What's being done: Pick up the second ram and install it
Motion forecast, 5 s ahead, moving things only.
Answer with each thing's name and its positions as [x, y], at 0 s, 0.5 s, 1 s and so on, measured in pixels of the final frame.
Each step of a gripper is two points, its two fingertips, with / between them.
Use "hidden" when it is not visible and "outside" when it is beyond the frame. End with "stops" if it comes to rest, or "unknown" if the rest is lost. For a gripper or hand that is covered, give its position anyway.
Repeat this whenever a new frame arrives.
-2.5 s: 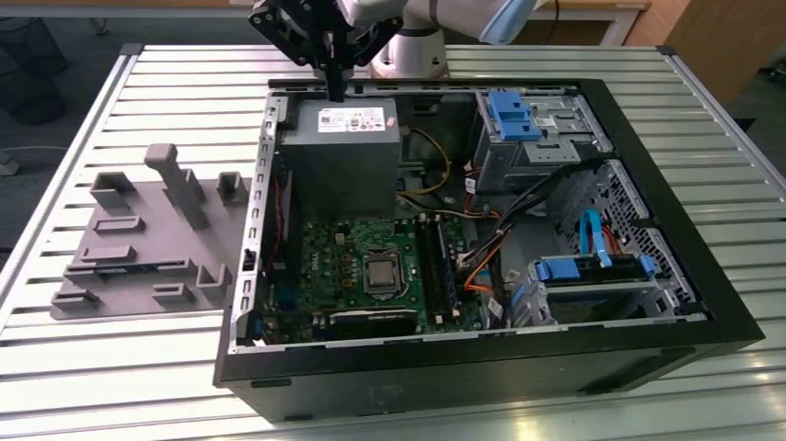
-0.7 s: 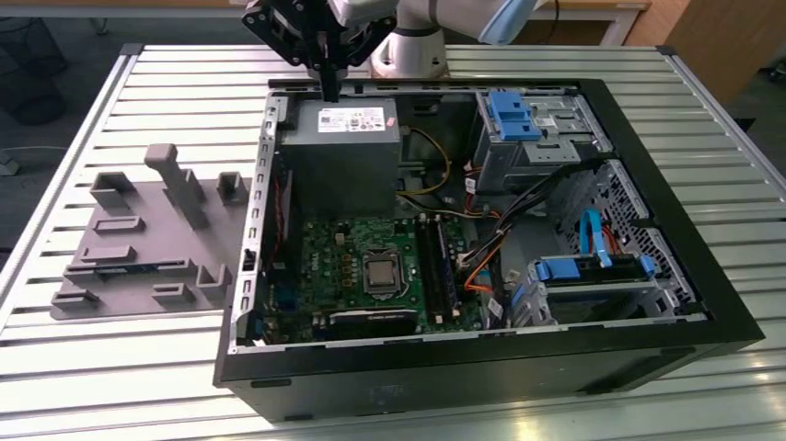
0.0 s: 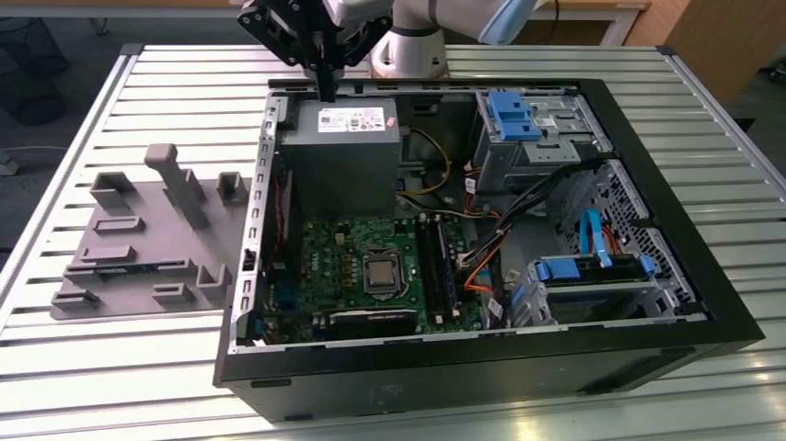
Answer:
gripper: [328, 111]/[327, 111] [326, 111]/[325, 111] [324, 111]/[323, 111] [322, 112]/[321, 112] [320, 112]/[319, 112] [318, 112]/[317, 112] [316, 112]/[316, 112] [315, 112]/[314, 112] stops

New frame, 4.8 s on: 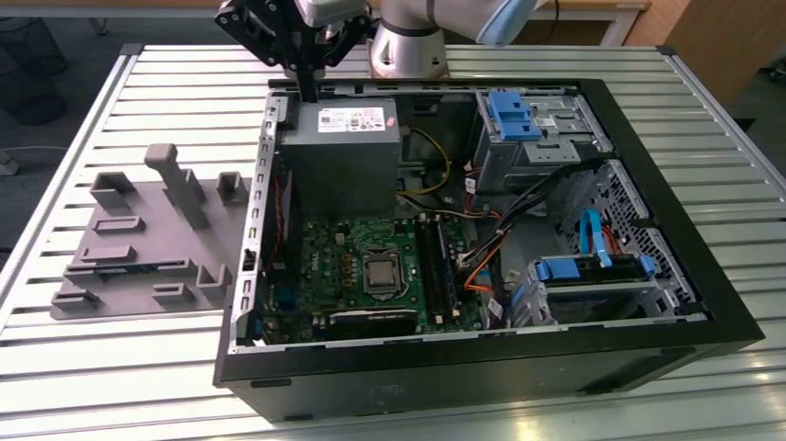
gripper: [310, 112]/[310, 112] [307, 112]/[307, 112] [306, 112]/[305, 112] [304, 112]/[304, 112] [304, 112]/[303, 112] [303, 112]/[302, 112] [299, 113]/[299, 113] [295, 113]/[294, 113] [291, 113]/[291, 113] stops

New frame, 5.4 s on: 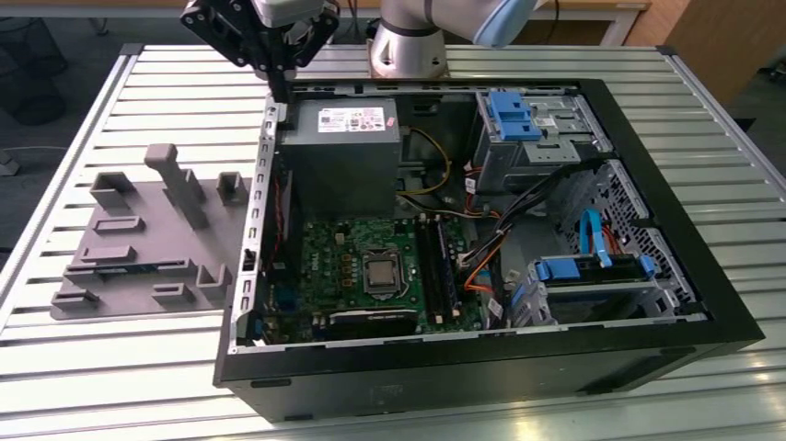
gripper: [284, 113]/[283, 113] [282, 113]/[281, 113] [280, 113]/[280, 113] [278, 113]/[278, 113] [276, 114]/[275, 114] [274, 114]/[273, 114] [272, 114]/[271, 114] stops

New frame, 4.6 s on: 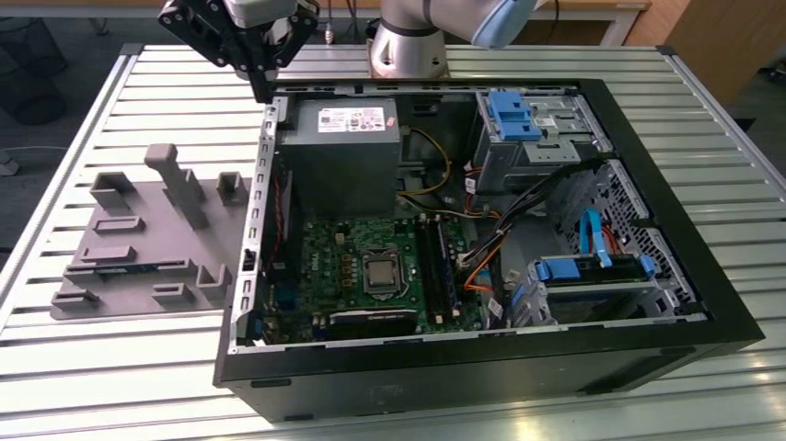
gripper: [267, 114]/[266, 114] [266, 114]/[265, 114] [265, 114]/[264, 114] [263, 114]/[263, 114] [262, 114]/[262, 114] [262, 114]/[261, 114] [260, 114]/[259, 114] [257, 114]/[257, 114] [250, 115]/[249, 115] [245, 118]/[244, 118] [239, 120]/[239, 120]

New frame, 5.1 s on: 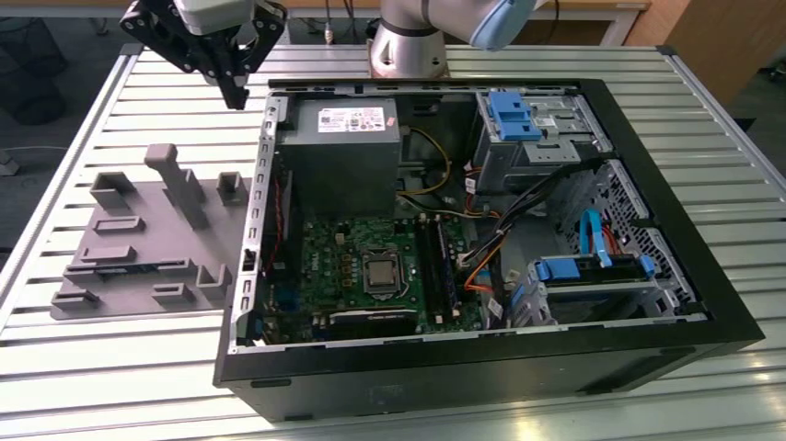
gripper: [238, 121]/[238, 121] [238, 121]/[237, 121] [238, 121]/[237, 121] [236, 121]/[235, 121] [230, 121]/[229, 121] [223, 122]/[222, 122] [216, 127]/[215, 127] [200, 136]/[199, 136] [176, 138]/[175, 138] [160, 145]/[159, 145] [141, 154]/[141, 154]

